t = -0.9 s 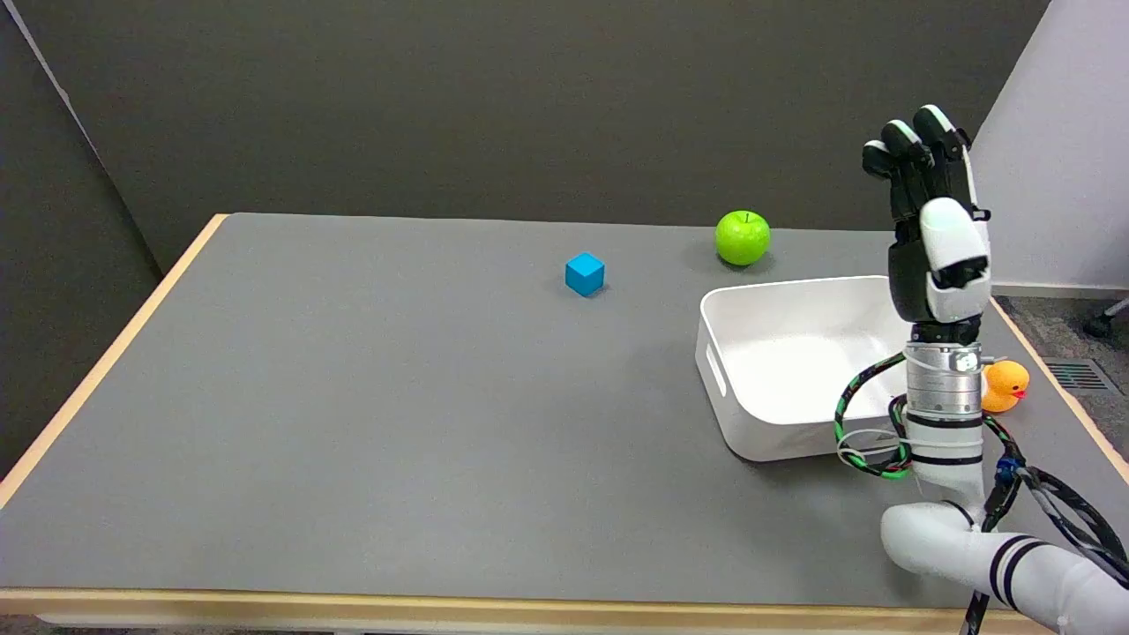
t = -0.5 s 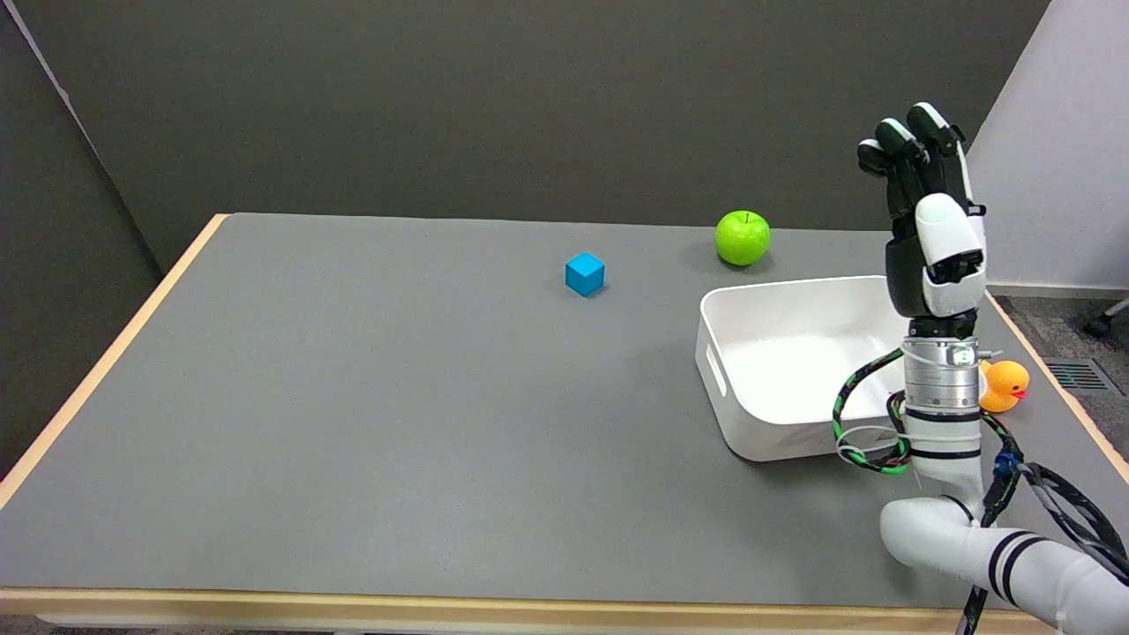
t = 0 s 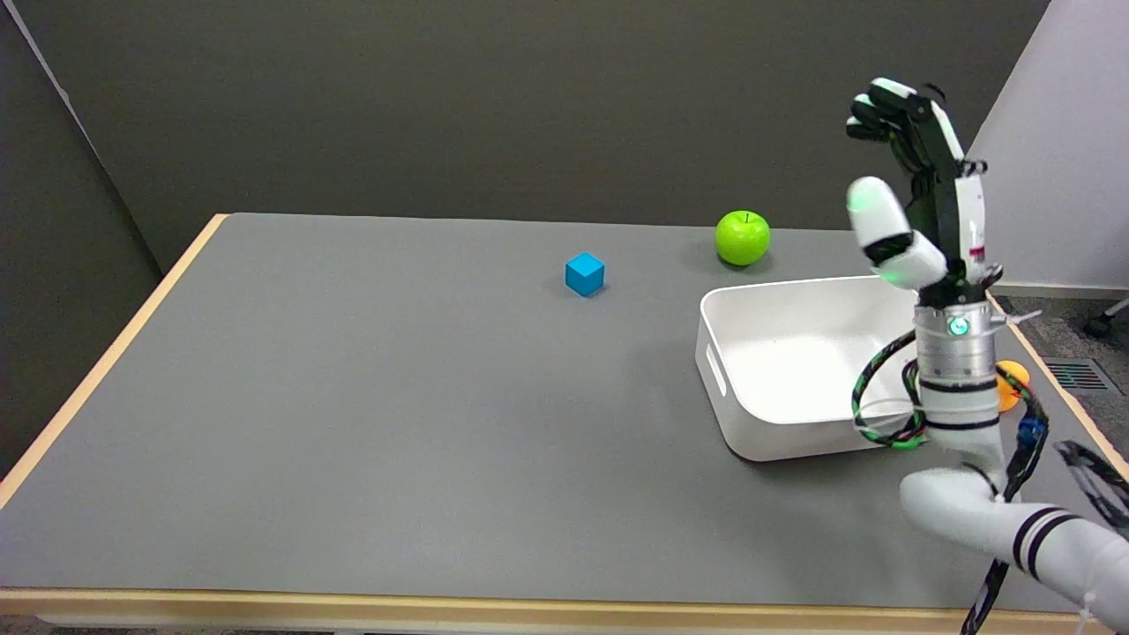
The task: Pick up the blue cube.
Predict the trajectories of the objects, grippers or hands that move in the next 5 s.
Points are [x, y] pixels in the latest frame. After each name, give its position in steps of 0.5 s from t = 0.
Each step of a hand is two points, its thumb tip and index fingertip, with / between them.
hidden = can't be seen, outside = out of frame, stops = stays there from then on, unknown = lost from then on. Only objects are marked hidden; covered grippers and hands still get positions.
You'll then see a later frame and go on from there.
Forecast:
five-fingered robot hand: [863, 183]/[875, 86] [760, 131]/[785, 23] [673, 159]/[684, 71] [585, 188]/[582, 120] [558, 229]/[548, 175] [568, 257]/[558, 209] [580, 265]/[566, 214] [587, 278]/[573, 225] [590, 288]/[580, 235] [586, 289]/[579, 238] [583, 291]/[576, 246]

